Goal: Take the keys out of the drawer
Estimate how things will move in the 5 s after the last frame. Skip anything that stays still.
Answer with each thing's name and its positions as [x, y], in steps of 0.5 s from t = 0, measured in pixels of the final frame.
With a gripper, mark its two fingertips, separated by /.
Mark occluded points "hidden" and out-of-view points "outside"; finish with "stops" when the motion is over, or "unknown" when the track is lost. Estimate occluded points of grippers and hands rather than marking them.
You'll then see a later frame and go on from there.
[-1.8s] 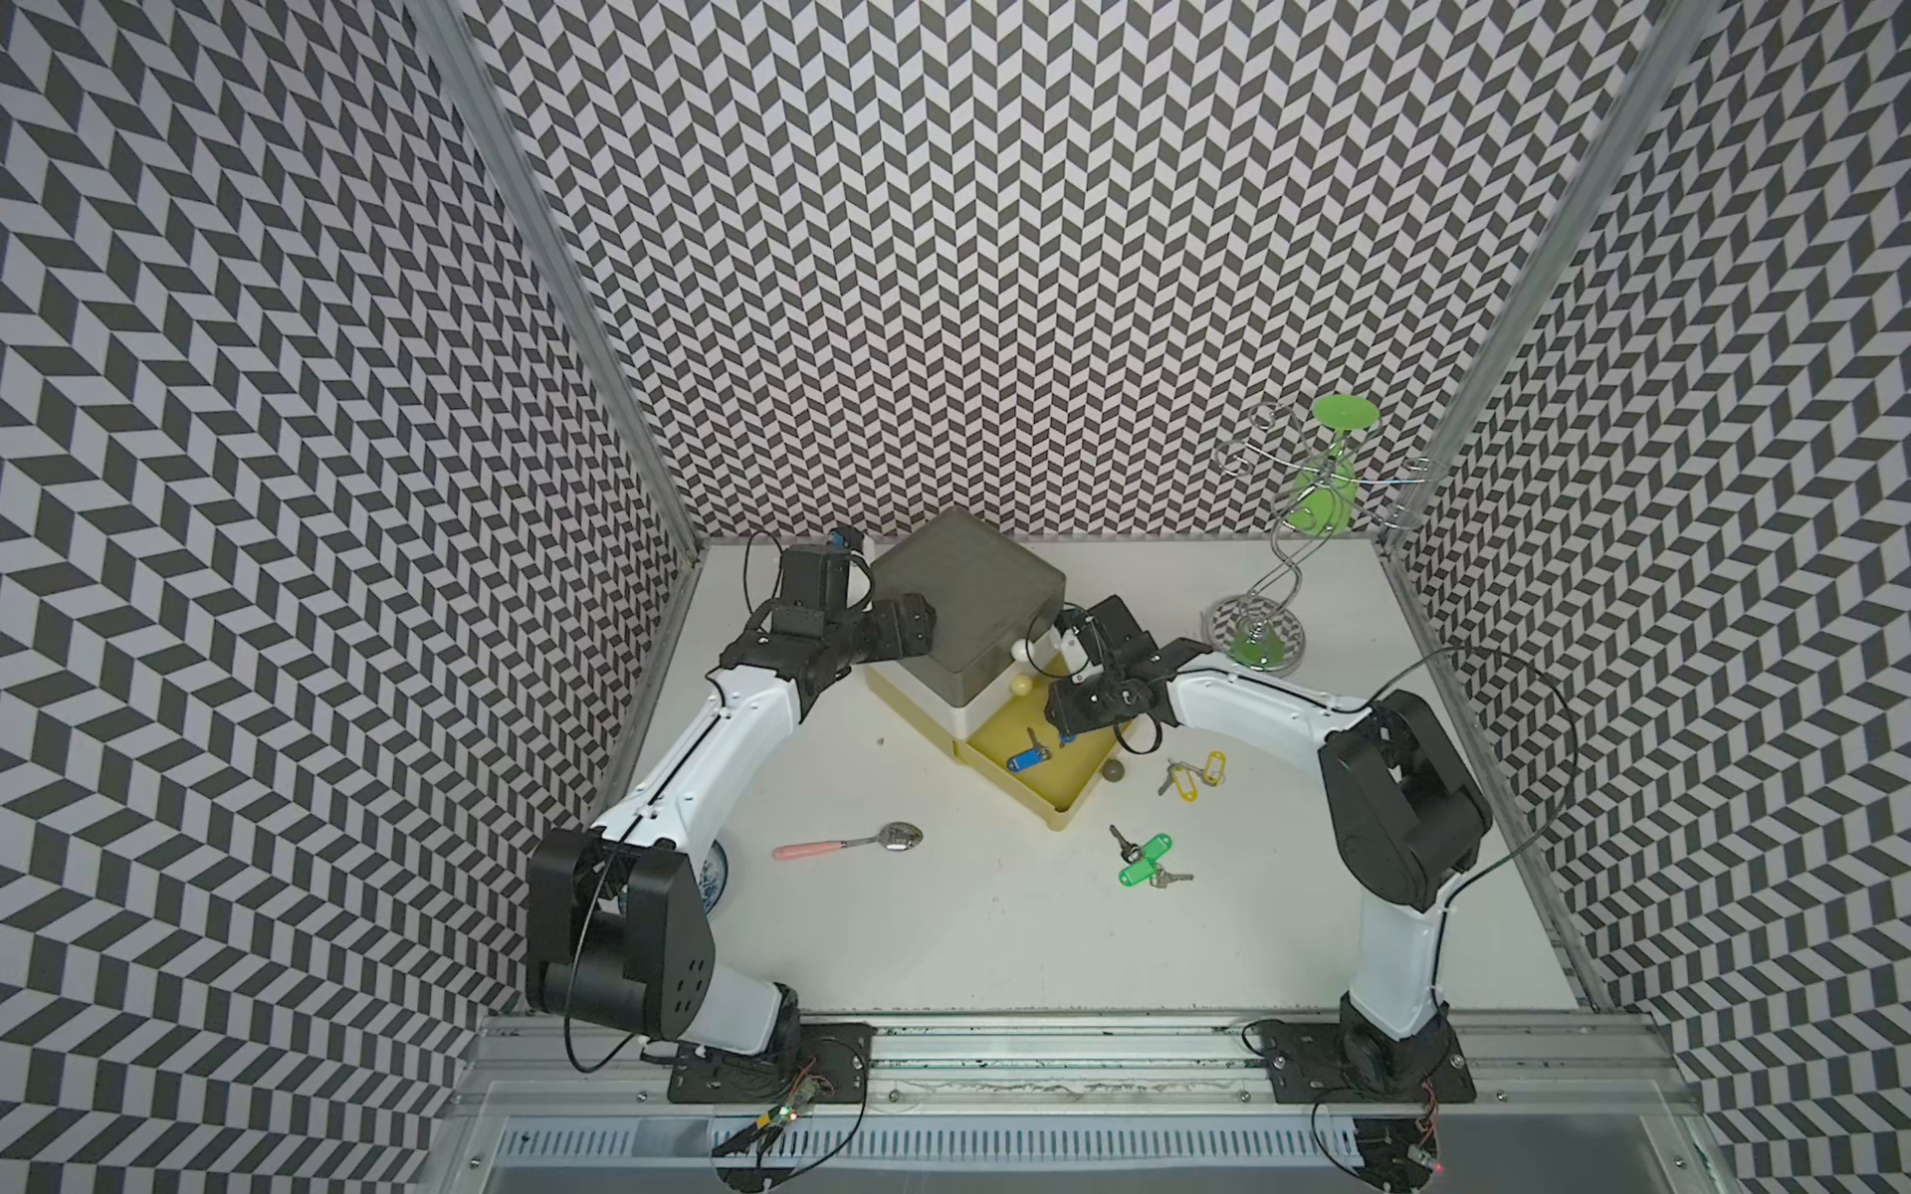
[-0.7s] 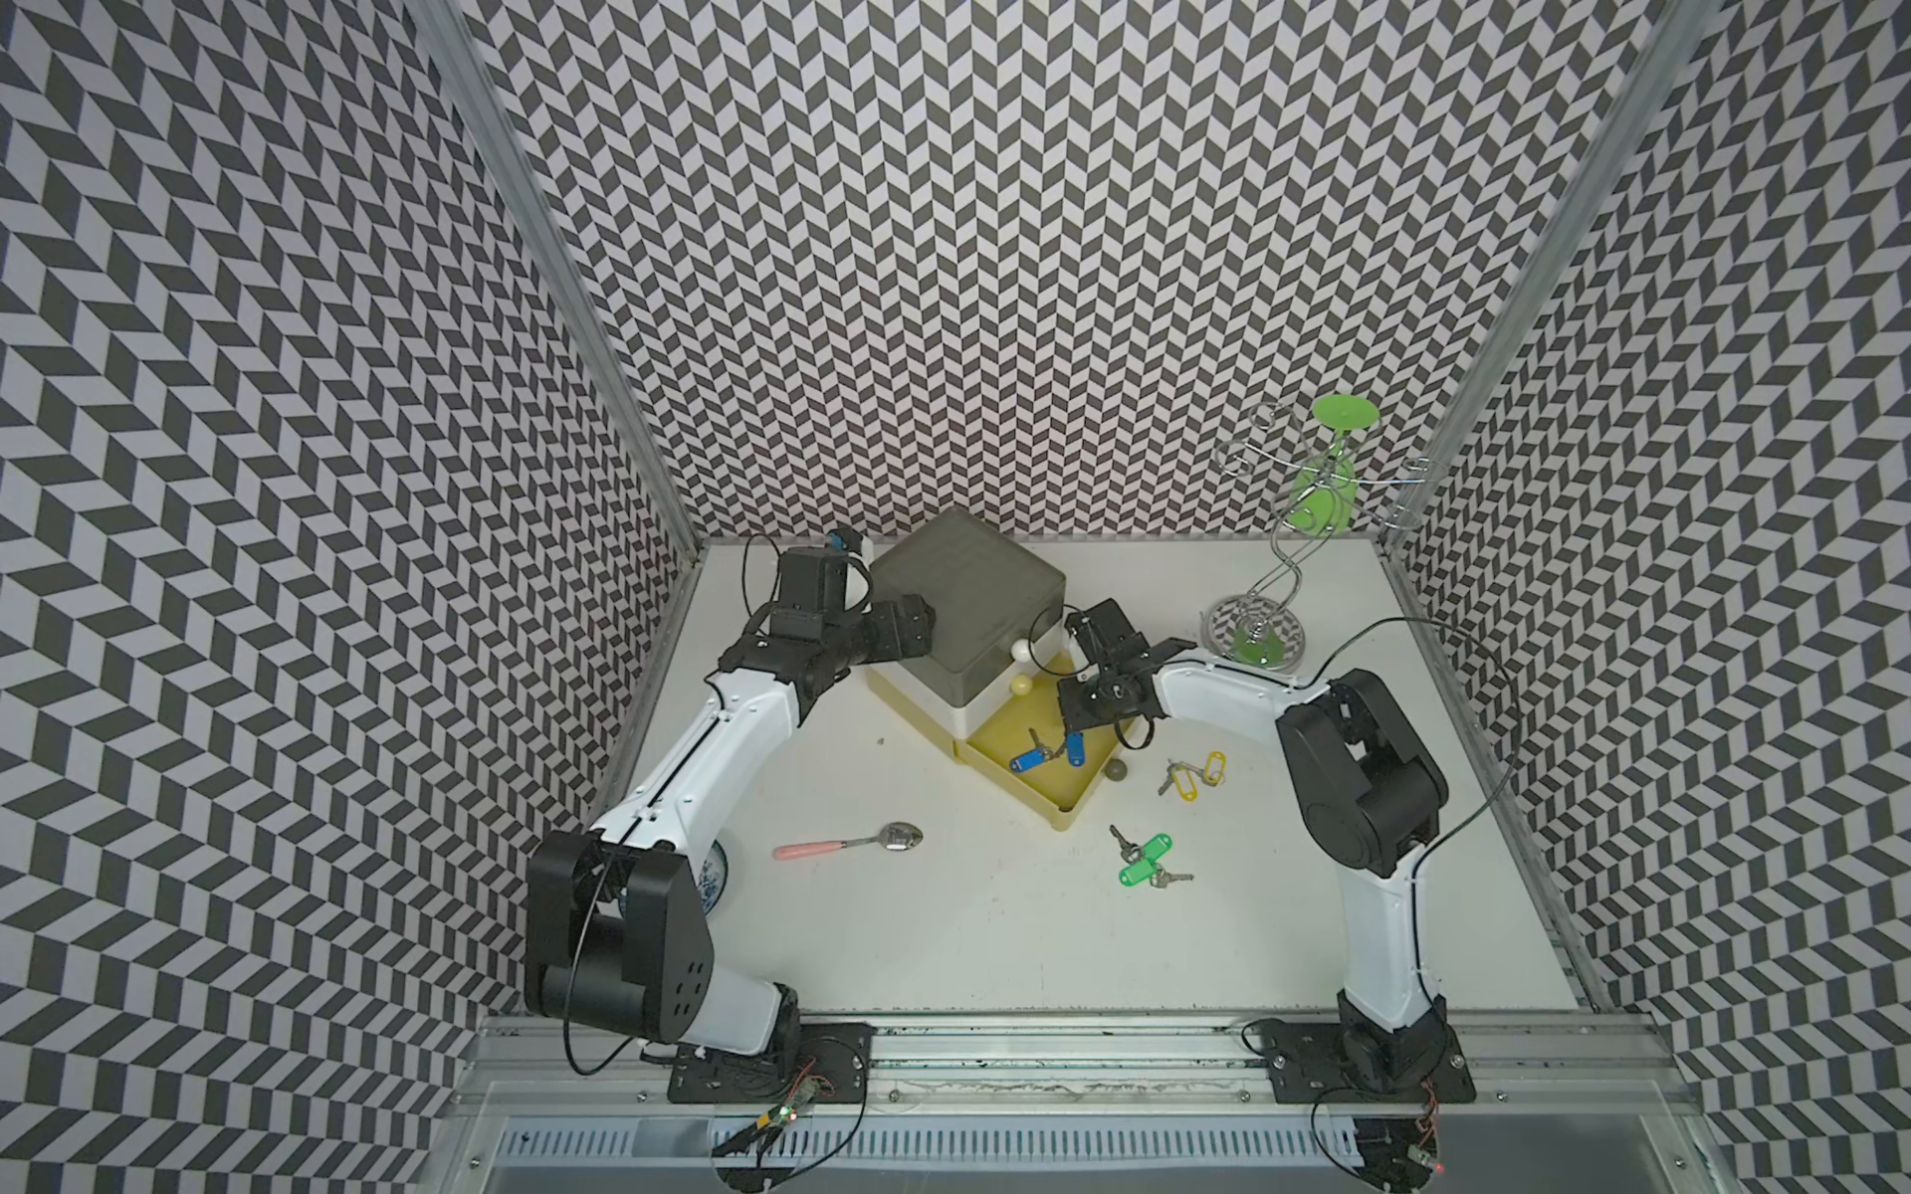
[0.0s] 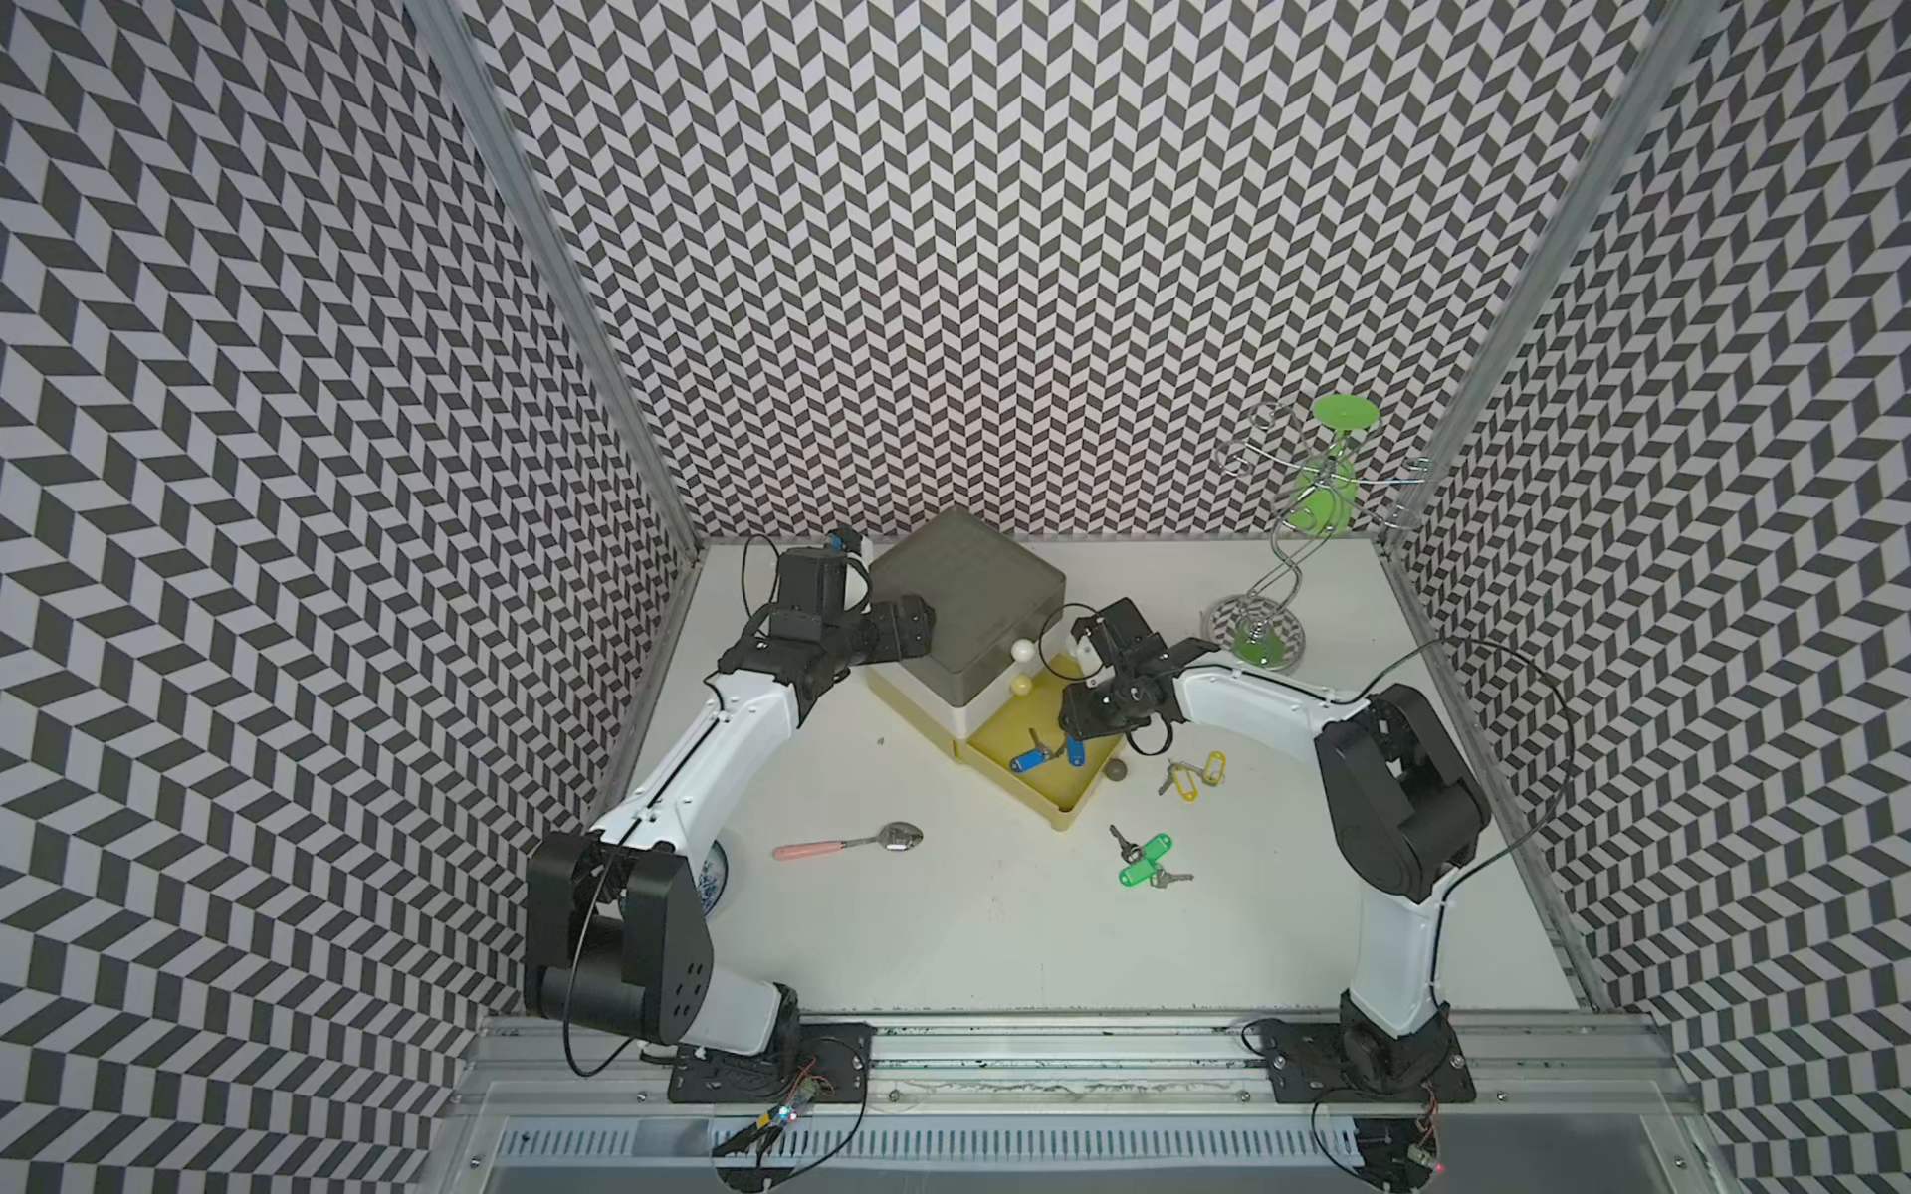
key with blue tag: [1069, 749] [1069, 749] [1066, 746] [1084, 693] [1105, 866] [1097, 890] [1090, 913] stops
robot's right gripper: [1059, 724]/[1085, 720] [1059, 729]/[1081, 725] [1075, 723]/[1077, 723] [1087, 664]/[1089, 664] [1101, 834]/[1102, 834] [1081, 894]/[1084, 893] [1065, 865]/[1089, 855] [1037, 749]/[1069, 740] [1027, 760]/[1061, 749] [1037, 753]/[1061, 746] [1052, 743]/[1054, 743]

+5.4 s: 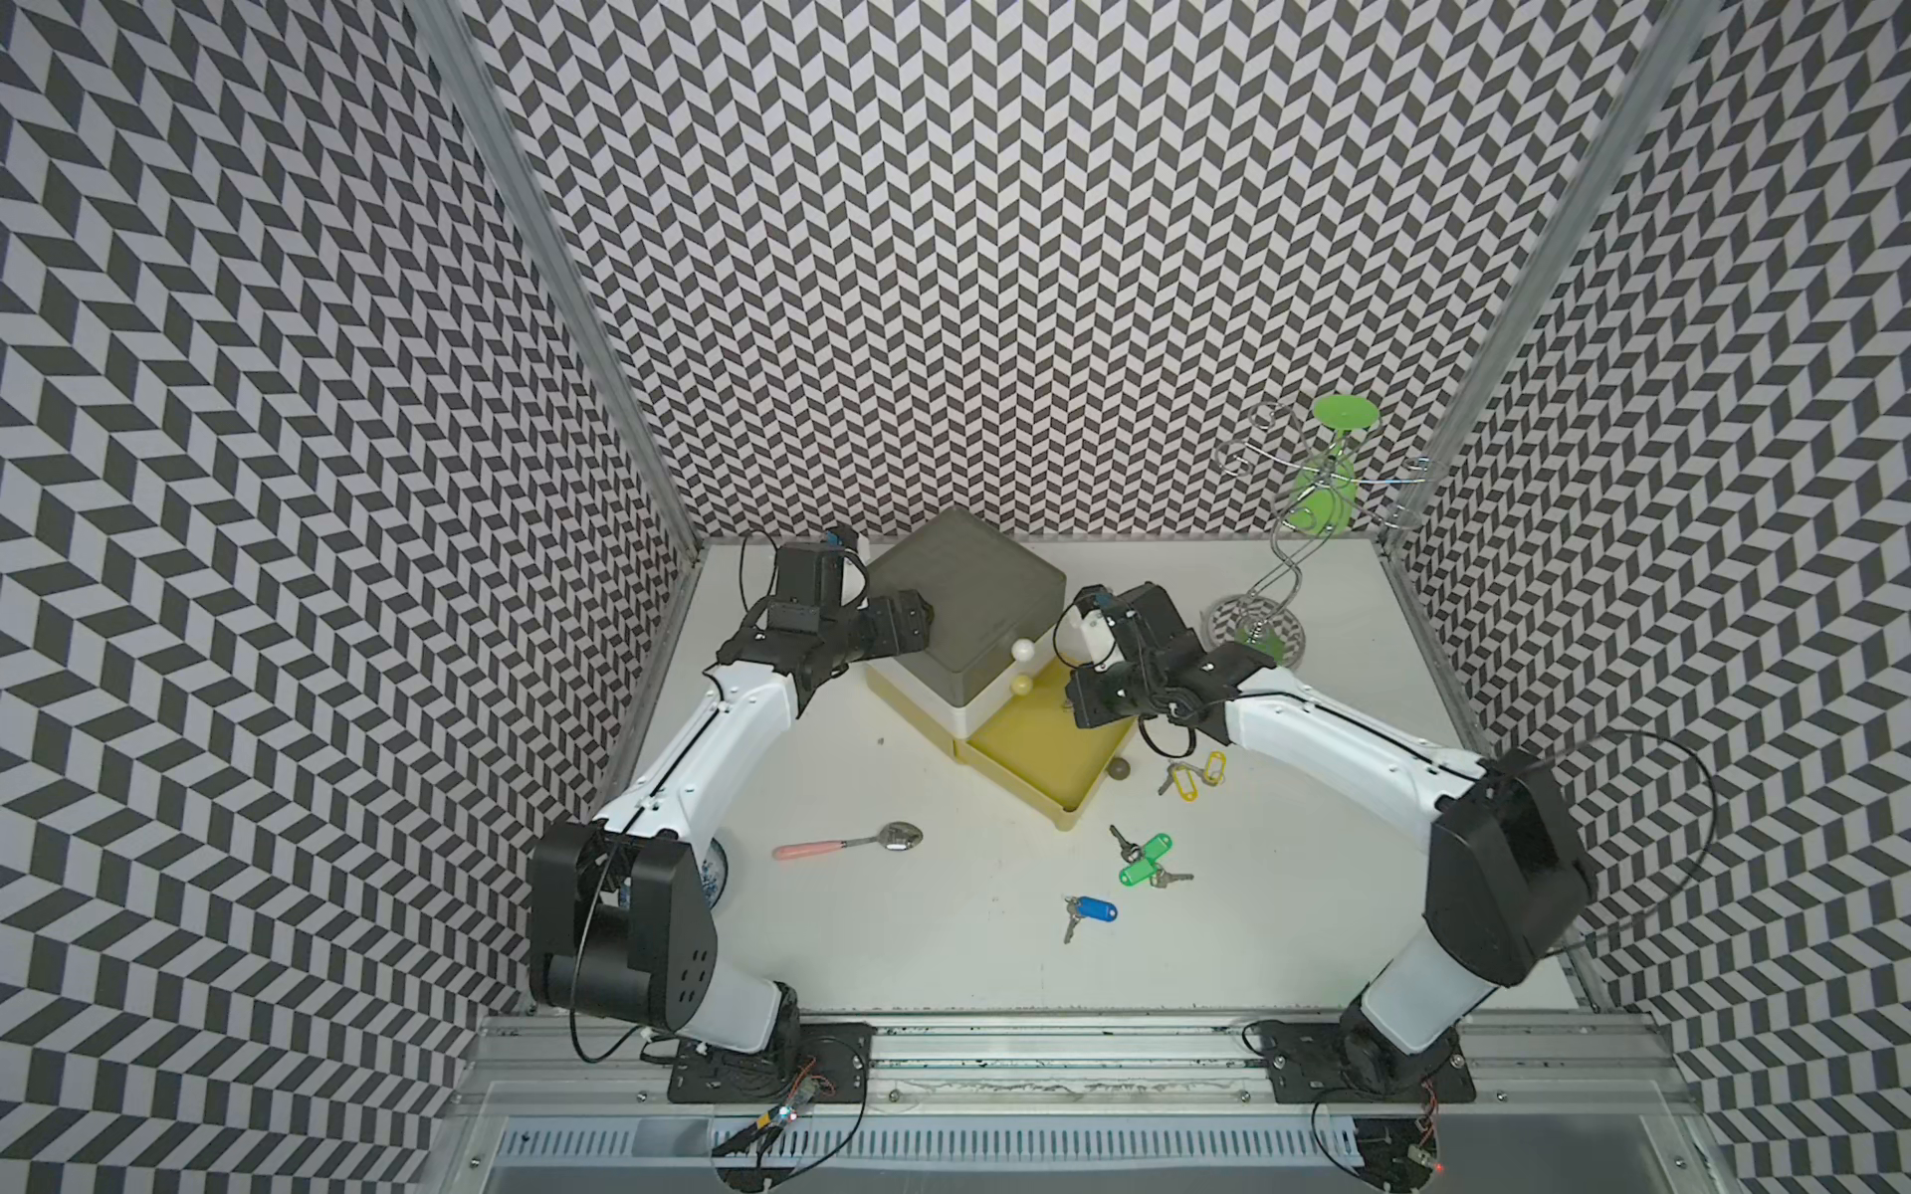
key with blue tag: hidden [1060, 818] [1063, 910] [1054, 937] stops
robot's right gripper: [1067, 693]/[1069, 693] [1060, 804]/[1061, 803] [1053, 894]/[1055, 893] [1043, 920]/[1044, 918] [1027, 921]/[1046, 905] [1031, 826]/[1058, 810] [1142, 724]/[1189, 740] [1139, 730]/[1175, 763] [1109, 735]/[1143, 767] [1077, 721]/[1107, 752] [1070, 703]/[1090, 735]

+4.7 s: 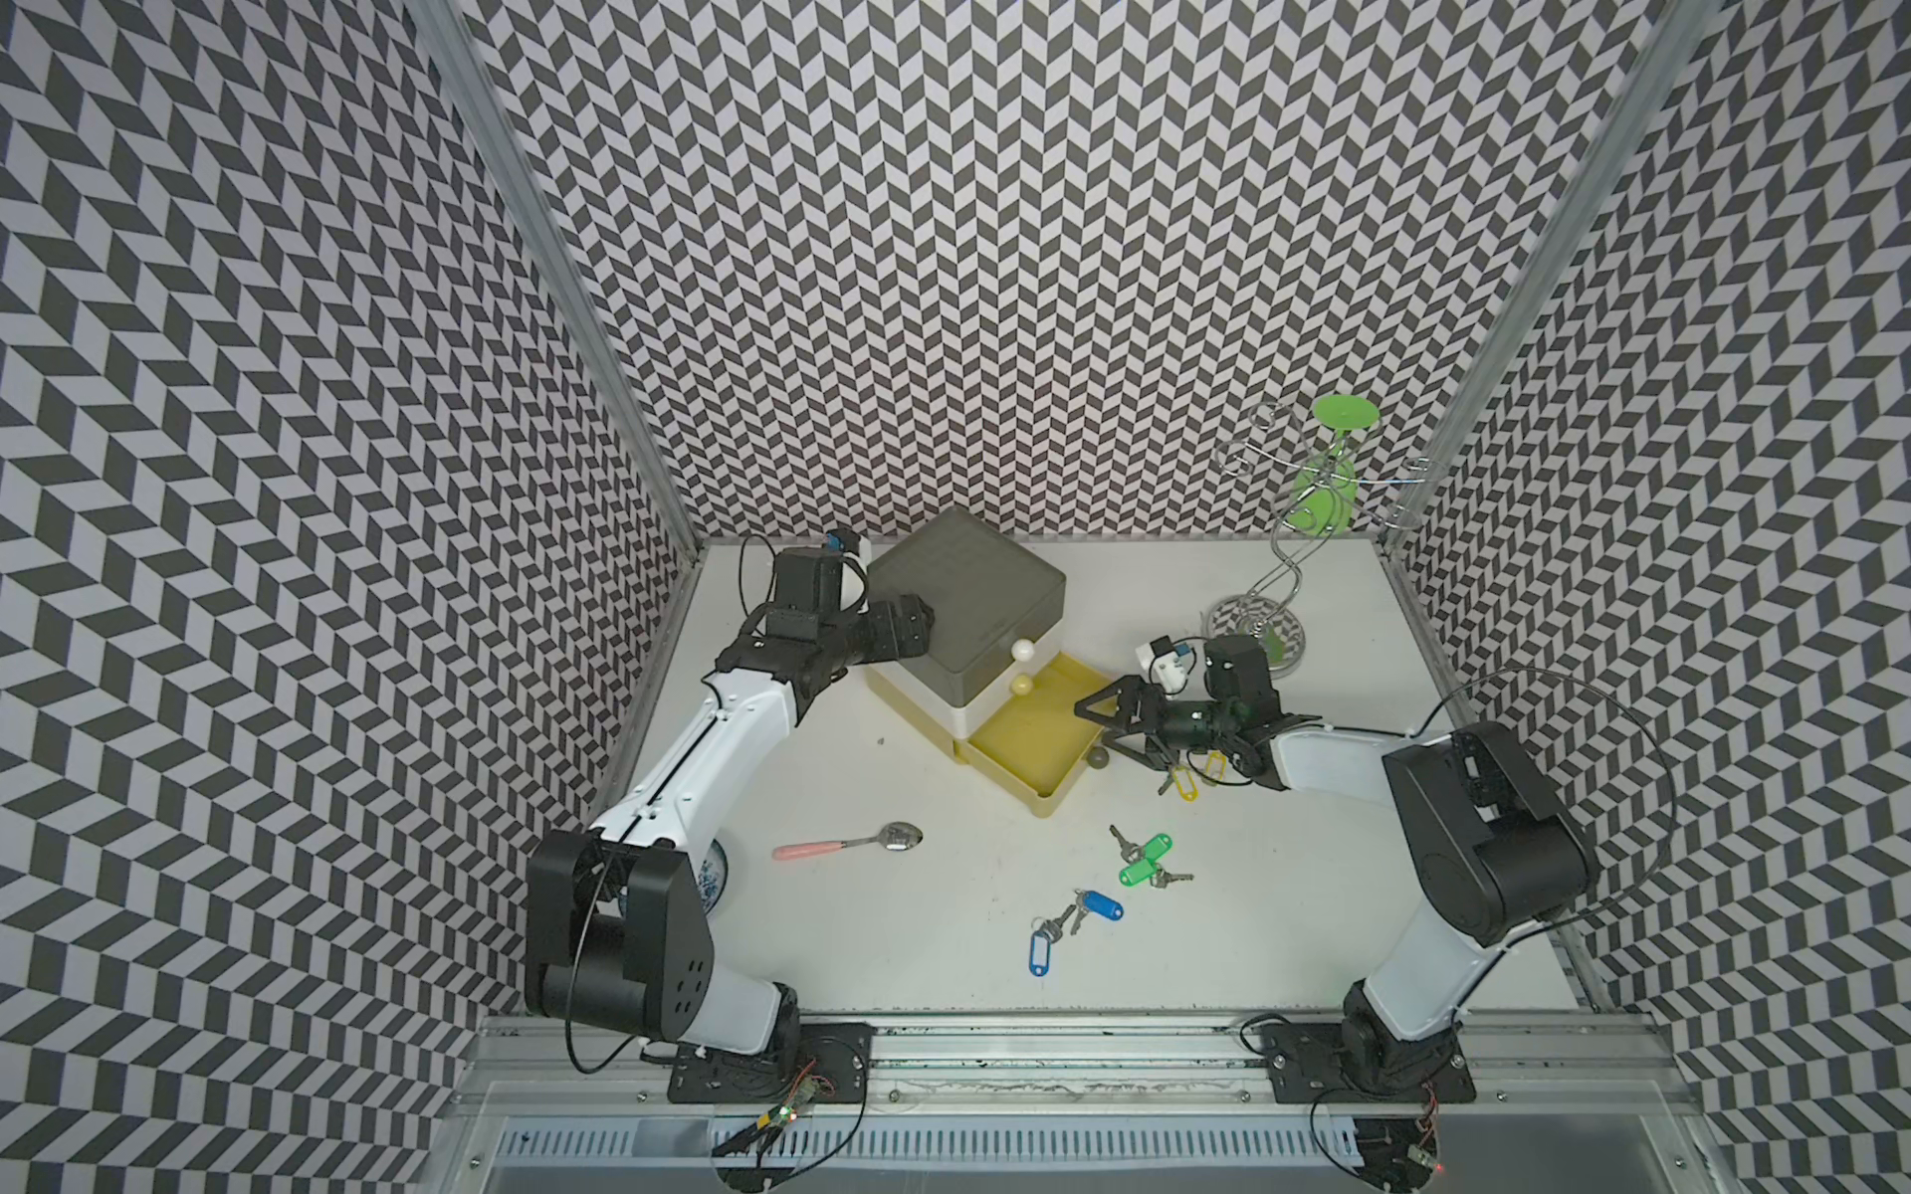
yellow drawer: [1033, 728] [1015, 716] [992, 704] [973, 691] stops
robot's left gripper: [869, 628]/[934, 620] [869, 628]/[934, 621] [870, 630]/[935, 622] [870, 629]/[935, 621] [870, 629]/[935, 621] [867, 624]/[933, 617] [843, 645]/[914, 637] [799, 677]/[876, 664] [761, 694]/[836, 676] [754, 700]/[830, 691] [766, 687]/[841, 682]
robot's right gripper: [1074, 709]/[1100, 740] [1065, 699]/[1081, 729] [1053, 694]/[1054, 725] [1029, 674]/[1029, 701] [1028, 671]/[1026, 698] [1050, 683]/[1052, 710] [1083, 645]/[1110, 648] [1235, 637]/[1303, 635] [1245, 676]/[1315, 676] stops

